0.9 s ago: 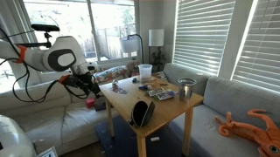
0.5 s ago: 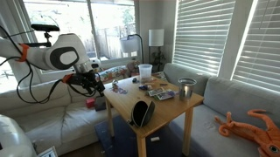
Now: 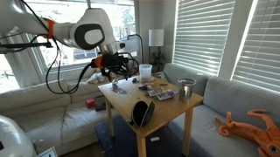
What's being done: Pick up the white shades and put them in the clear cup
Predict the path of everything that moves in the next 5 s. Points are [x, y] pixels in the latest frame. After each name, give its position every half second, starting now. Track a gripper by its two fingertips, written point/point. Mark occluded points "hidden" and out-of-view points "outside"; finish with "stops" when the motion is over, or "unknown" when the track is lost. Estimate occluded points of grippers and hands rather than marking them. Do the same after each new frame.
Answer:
gripper: [127, 79]/[112, 81] [127, 76]/[115, 77] [128, 77]/[116, 78] [121, 81]/[110, 81] [123, 80]/[114, 81] [123, 77]/[113, 78] [120, 82]/[112, 82] [116, 82]/[111, 82] [111, 79]/[111, 79] [116, 80]/[111, 80] [116, 80]/[108, 79]

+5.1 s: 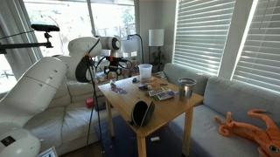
white sunglasses: [113, 84] [111, 84] [111, 85] [114, 83] [121, 78] [126, 63] [130, 50] [135, 50] [139, 57] [144, 63] [145, 71]
gripper: [117, 80]/[108, 79] [114, 83]/[107, 82] [111, 84]/[109, 84] [114, 81]/[113, 81] [117, 76]/[116, 76] [123, 57]/[121, 57] [125, 46]/[123, 47] [131, 46]/[130, 47] [135, 52]/[134, 53] [140, 56]/[138, 57] [140, 53]/[134, 56]

